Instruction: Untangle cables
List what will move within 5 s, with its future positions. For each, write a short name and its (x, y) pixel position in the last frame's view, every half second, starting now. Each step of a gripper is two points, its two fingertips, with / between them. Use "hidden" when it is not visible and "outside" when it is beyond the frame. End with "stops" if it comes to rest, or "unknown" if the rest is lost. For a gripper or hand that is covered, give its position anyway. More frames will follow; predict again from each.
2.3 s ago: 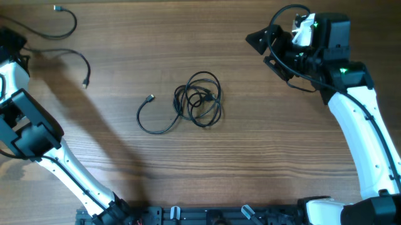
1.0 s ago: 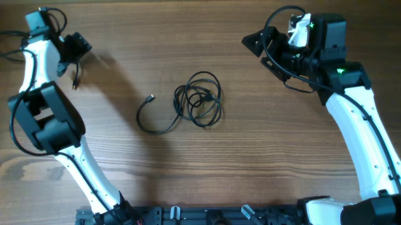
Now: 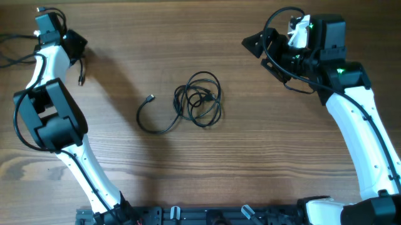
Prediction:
long black cable: (41, 45) (42, 45) (42, 45) (44, 43) (45, 38) stops
black USB cable with large plug: (198, 99) (198, 99) (198, 99) (198, 99) (198, 99) (198, 99) (198, 99) (198, 99) (198, 100) (214, 85) (231, 71)
short black cable: (179, 109) (179, 109) (179, 109) (179, 109) (179, 109) (179, 109) (179, 109) (179, 109) (179, 109) (190, 104) (202, 98)
robot's left gripper: (80, 46)/(80, 46) (77, 64)/(89, 51) (81, 66)/(86, 61) (79, 43)/(79, 43) (57, 24)/(70, 0) (79, 33)/(93, 11) (165, 59)/(187, 48) (177, 72)/(201, 69) (184, 72)/(208, 77) (199, 83)/(200, 83) (226, 42)/(226, 42)
robot's right gripper: (244, 42)/(262, 61) (244, 42)/(262, 61) (245, 42)/(263, 61) (245, 42)/(263, 61) (245, 42)/(263, 61) (245, 42)/(263, 61) (248, 45)/(267, 65) (276, 54)/(296, 77) stops

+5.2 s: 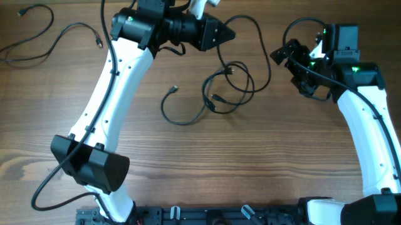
black USB cable with large plug: (237, 65) (234, 53) (231, 42) (214, 33) (166, 33) (219, 33) (241, 49) (237, 51) (232, 53) stops
short black cable: (206, 96) (209, 89) (211, 82) (204, 78) (175, 88) (199, 94) (215, 105) stops
robot's left gripper: (235, 33)/(235, 33) (246, 5)/(246, 5) outside outside outside outside outside outside outside outside outside
robot's right gripper: (272, 55)/(291, 78) (265, 55)/(284, 78) (284, 70)/(298, 83) (283, 57)/(295, 70) (292, 55)/(302, 71) (291, 57)/(302, 74) (266, 48)/(287, 65) (229, 46)/(252, 36) (231, 37)/(231, 37) (235, 29)/(235, 29) (241, 19)/(241, 19)

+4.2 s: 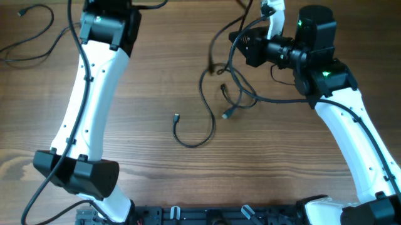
black USB cable with large plug: (231, 54) (230, 48) (234, 53) (223, 54) (214, 55) (216, 55) (216, 55) (217, 54) (218, 52) (216, 43) (209, 37)
robot's left gripper: outside outside outside outside (222, 11)/outside (236, 8)/outside (238, 4)/outside (237, 5)/outside (239, 2)/(239, 2) outside outside
robot's right gripper: (231, 36)/(231, 36) (243, 22)/(243, 22) (236, 33)/(236, 33) (230, 48)/(231, 47) (230, 48)/(230, 48) (231, 46)/(231, 46) (231, 46)/(232, 46) (233, 41)/(233, 41) (233, 42)/(234, 41) (226, 50)/(240, 40) (223, 56)/(244, 43)

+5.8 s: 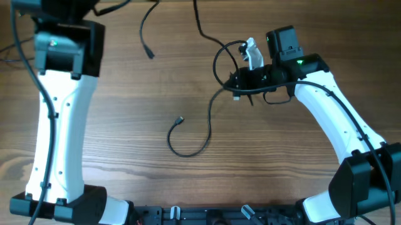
black USB cable with large plug: (193, 36) (151, 34) (121, 35) (108, 43) (102, 47) (117, 44) (109, 58) (97, 70) (76, 67) (65, 68) (71, 71)
robot's left gripper: outside outside outside outside outside outside (87, 7)/(87, 7) (47, 25)/(47, 25) (2, 44)/(2, 43) outside outside
robot's right gripper: (225, 87)/(229, 87) (228, 89)/(229, 89) (220, 86)/(237, 84) (219, 83)/(237, 81) (219, 80)/(236, 79) (219, 79)/(236, 79) (219, 78)/(235, 78) stops

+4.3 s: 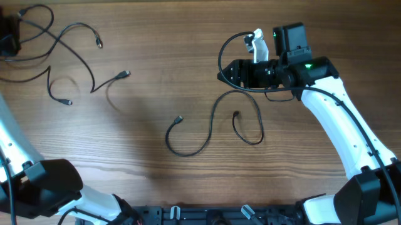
black USB cable with large plug: (63, 66) (68, 70) (74, 73) (75, 79) (60, 89) (58, 96) (58, 108) (58, 110) (60, 106) (65, 92) (61, 89)
robot's left gripper: (18, 15)/(18, 15) outside outside (19, 29)/(19, 29) outside outside outside (22, 131)/(17, 105) (14, 117)/(14, 117) (38, 84)/(38, 84) (33, 96)/(38, 68)

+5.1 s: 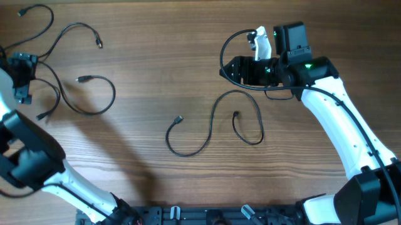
robot's left gripper: (31, 94)/(36, 65) (71, 114)/(82, 88) (81, 121)/(88, 102) (89, 109)/(90, 106) (87, 95)/(88, 92) (87, 104)/(89, 85) (130, 70)/(148, 54) (124, 68)/(148, 52) (108, 67)/(128, 45) (105, 72)/(124, 49) (105, 76)/(124, 53)
robot's right gripper: (221, 72)/(238, 73) (223, 72)/(241, 73) (223, 71)/(241, 72) (223, 70)/(240, 72) (223, 71)/(241, 73) (223, 73)/(241, 75) (221, 66)/(241, 69) (262, 71)/(286, 85) (242, 85)/(267, 98) (229, 78)/(252, 97) (219, 93)/(241, 107)

